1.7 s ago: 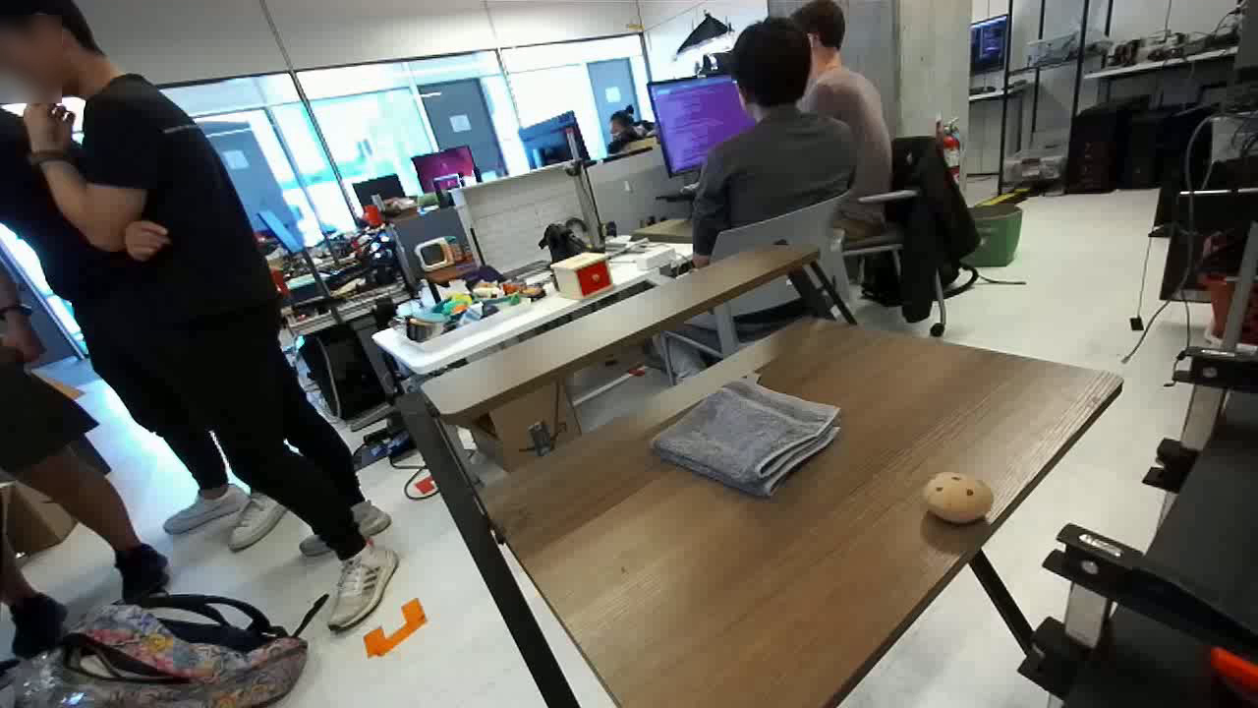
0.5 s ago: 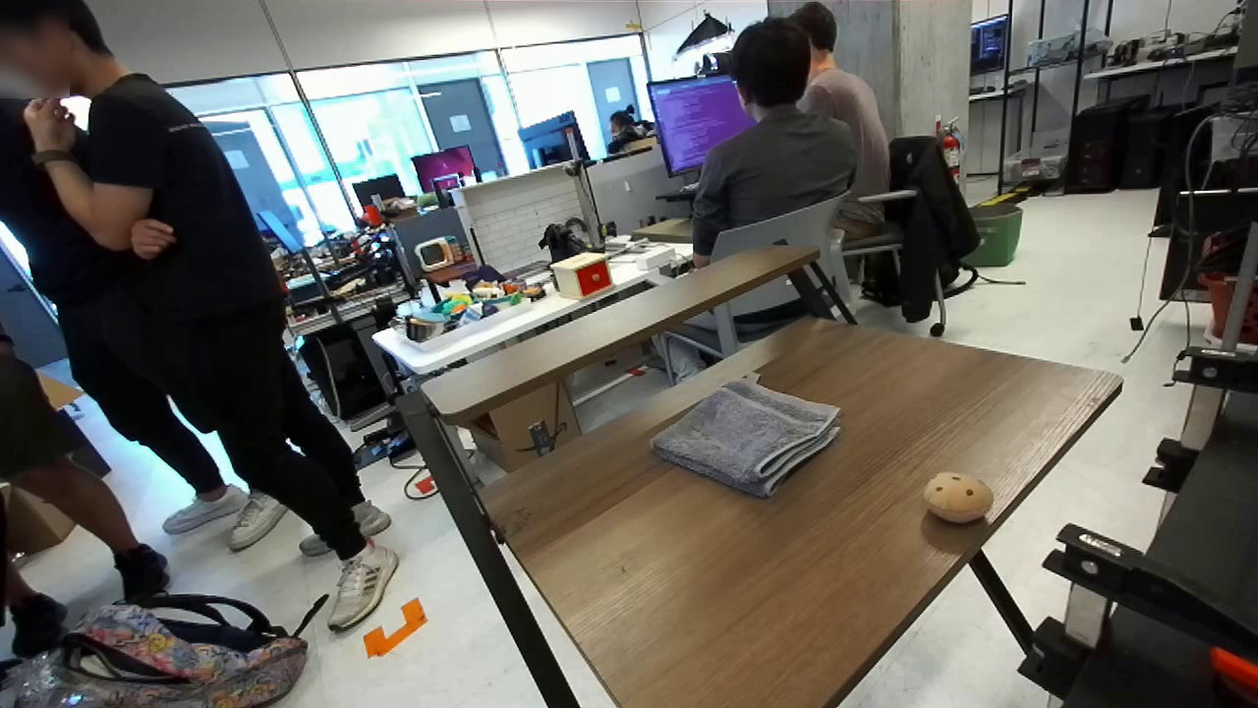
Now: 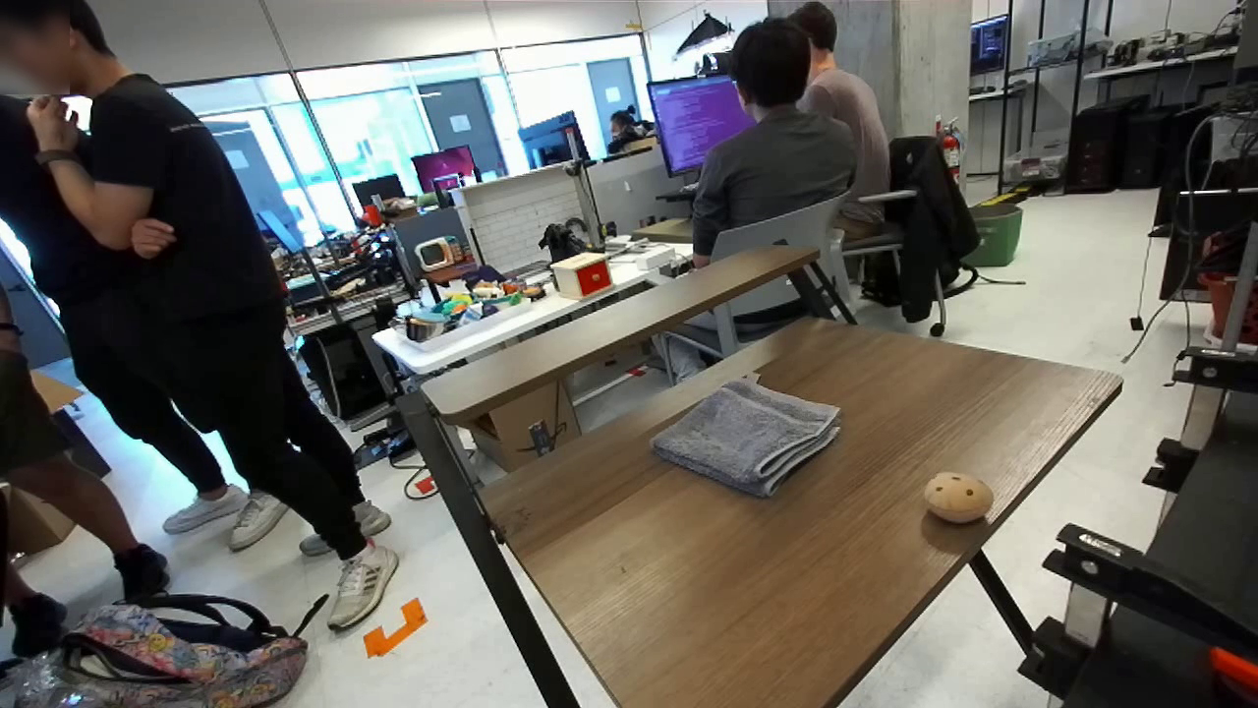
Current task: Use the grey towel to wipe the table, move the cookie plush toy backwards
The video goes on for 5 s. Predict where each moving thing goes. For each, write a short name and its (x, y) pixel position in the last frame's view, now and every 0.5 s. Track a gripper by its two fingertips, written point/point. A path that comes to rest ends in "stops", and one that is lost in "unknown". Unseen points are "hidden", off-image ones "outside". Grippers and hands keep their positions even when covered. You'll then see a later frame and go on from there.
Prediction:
gripper: outside outside outside (1003, 165)/(908, 150) (955, 216)/(867, 205) (934, 259)/(847, 259) (813, 407)/(732, 394) (794, 430)/(717, 413) (787, 381)/(714, 373) (793, 435)/(724, 429) (789, 445)/(721, 437)

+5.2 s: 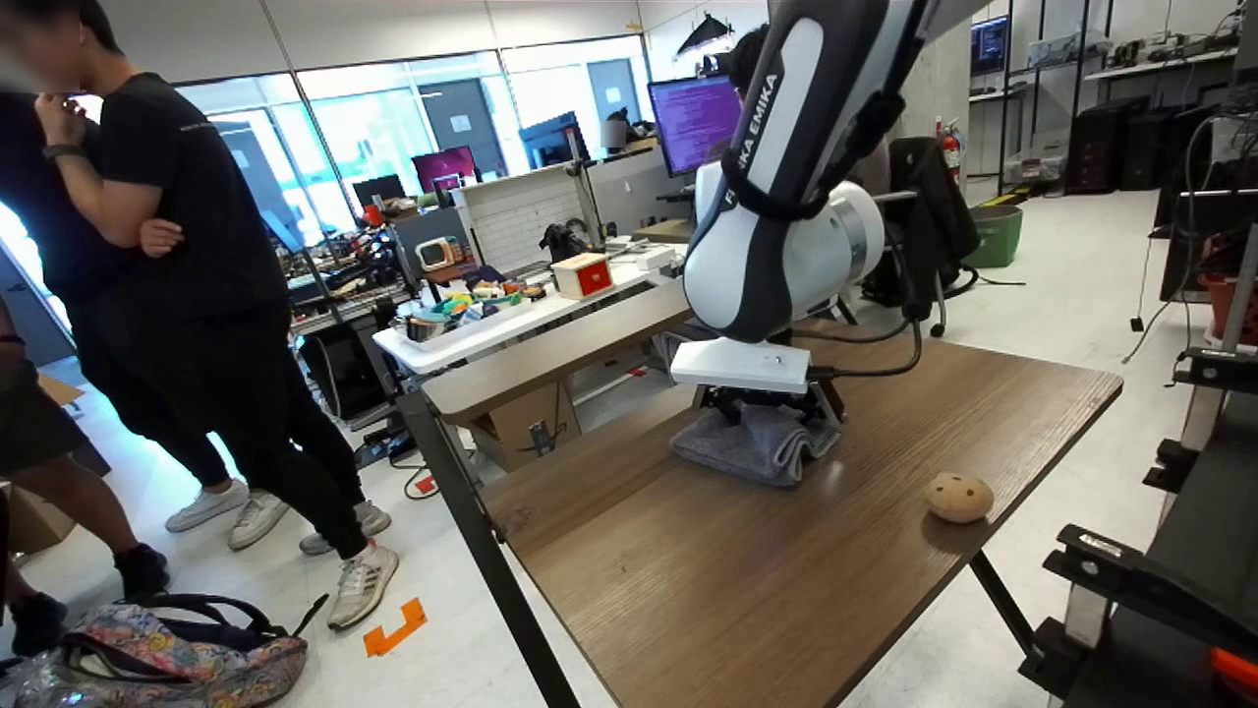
grey towel: (757, 435) (786, 387) (808, 377) (852, 388) (863, 402) (838, 414) (790, 446) (717, 453) (711, 395) (653, 424) (621, 494)
gripper: (805, 443)/(738, 435) (830, 400)/(776, 383) (858, 379)/(807, 364) (887, 396)/(821, 394) (953, 382)/(886, 381) (946, 391)/(879, 387) (843, 456)/(774, 434) (752, 463)/(697, 424) (749, 399)/(708, 360) (693, 433)/(651, 390) (647, 513)/(593, 462)

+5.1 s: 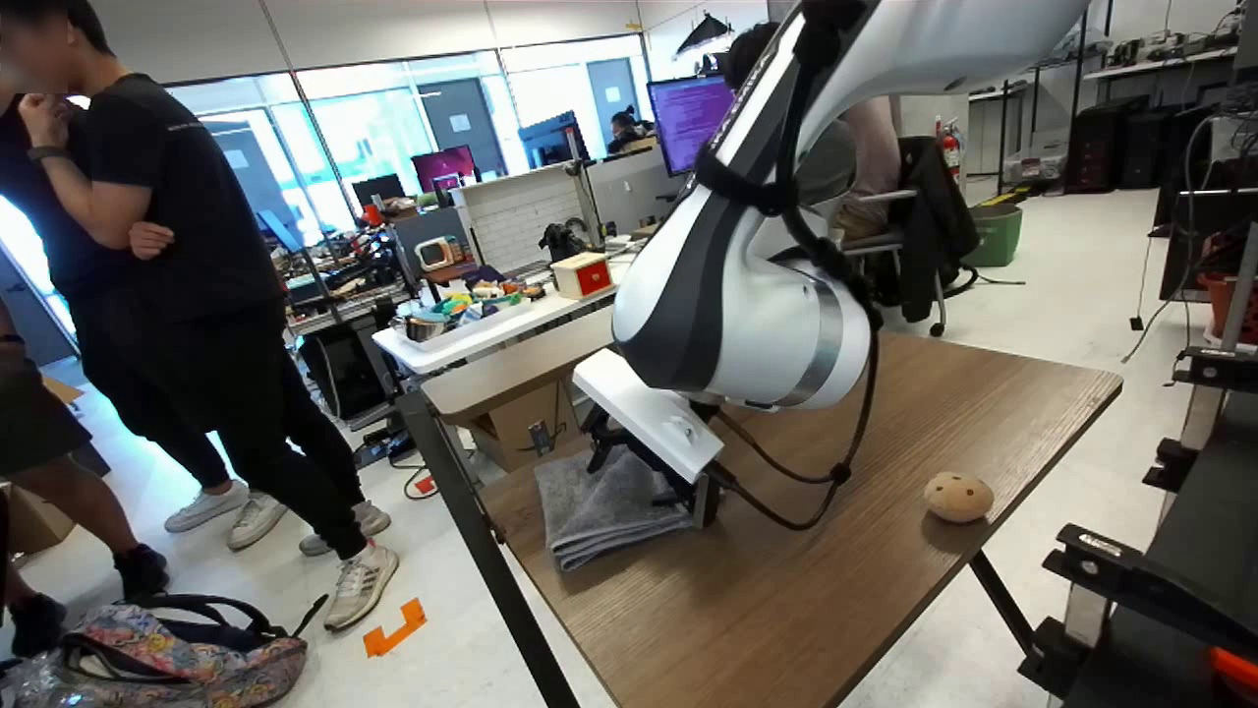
grey towel: (617, 503) (691, 489) (774, 425) (853, 355) stops
gripper: (655, 520)/(598, 470) (747, 526)/(676, 485) (826, 413)/(769, 385) (900, 368)/(843, 346) (862, 365)/(802, 344) (832, 328)/(769, 305) (843, 333)/(774, 315) (862, 367)/(782, 362) (874, 393)/(791, 396) (901, 403)/(822, 423) (930, 413)/(850, 440)

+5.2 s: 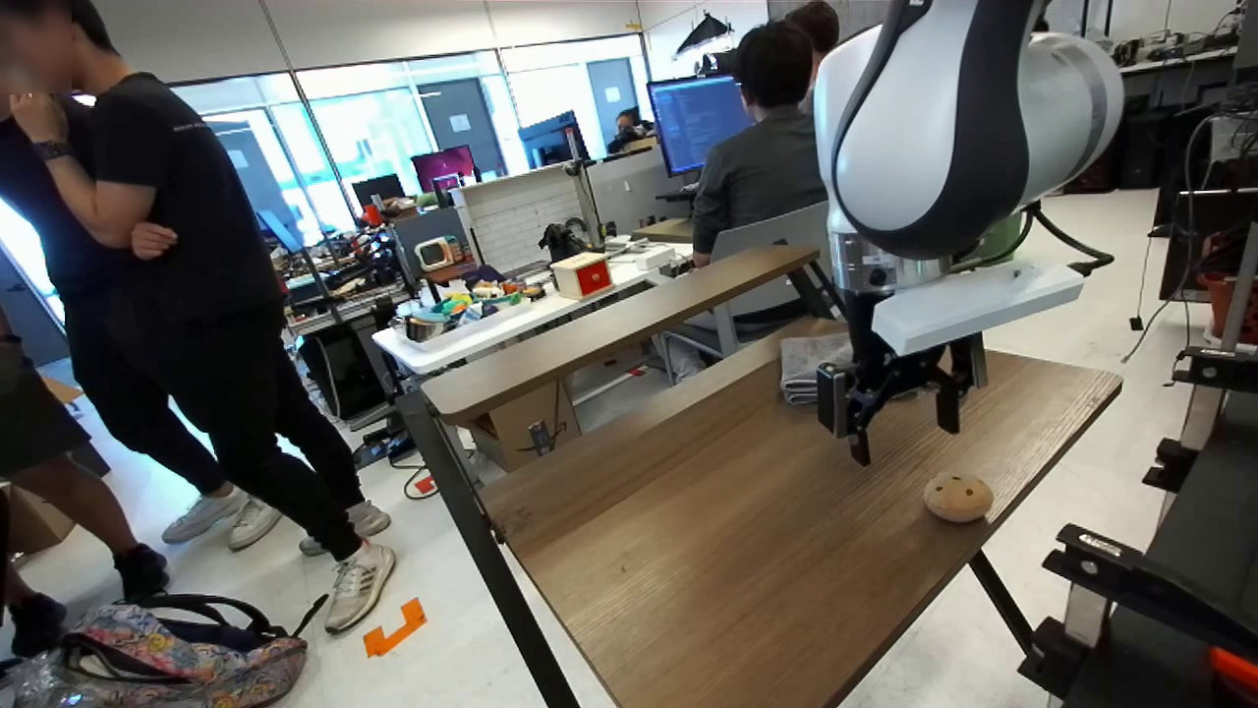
cookie plush toy: (957, 498) (958, 498) (952, 495) (933, 488) (919, 482) (903, 477) (885, 475) (861, 473) (838, 471) (736, 431) (686, 416)
gripper: (946, 428)/(866, 457) (1004, 469)/(926, 507) (1019, 502)/(963, 531) (982, 527)/(972, 532) (962, 512)/(937, 523) (935, 475)/(863, 497) (915, 472)/(833, 491) (897, 481)/(846, 490) (867, 482)/(852, 484) (735, 441)/(724, 438) (688, 426)/(680, 422)

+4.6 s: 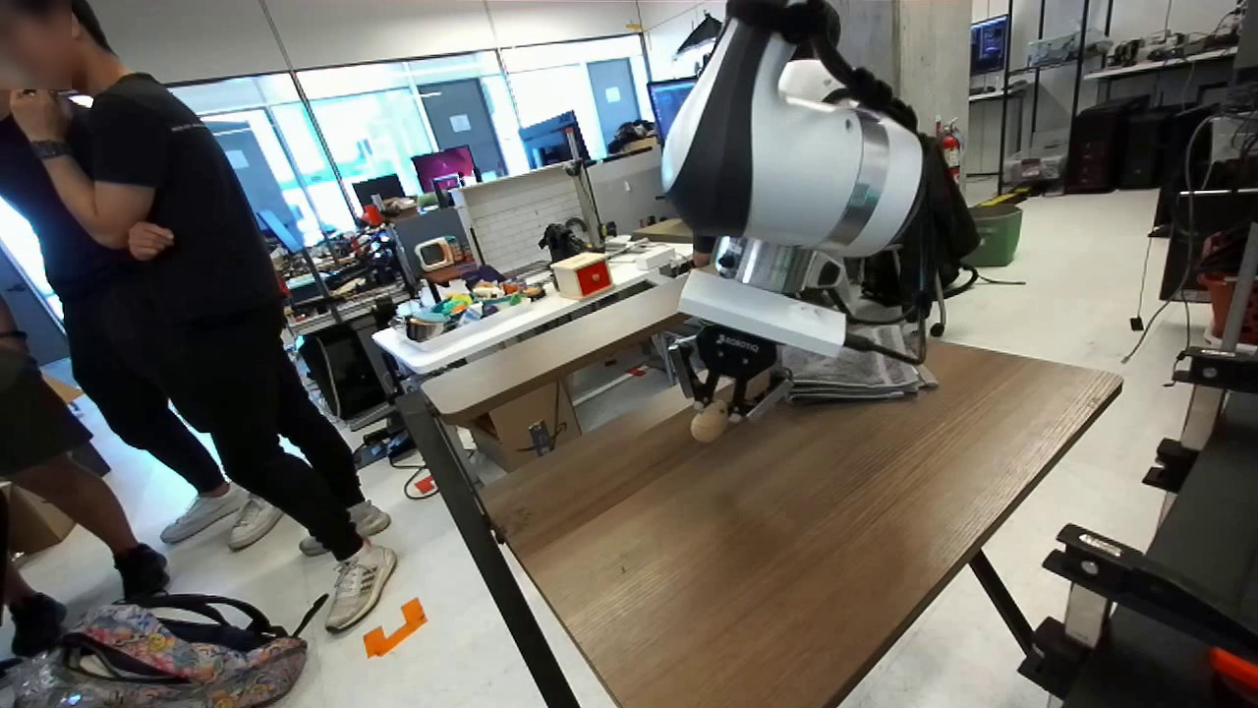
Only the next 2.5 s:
cookie plush toy: (710, 421) (680, 415) (673, 412) (668, 409) stops
gripper: (717, 433)/(707, 430) (686, 426)/(678, 421) (676, 414)/(657, 397) (693, 422)/(650, 384) (723, 405)/(670, 367) (764, 351)/(701, 314)

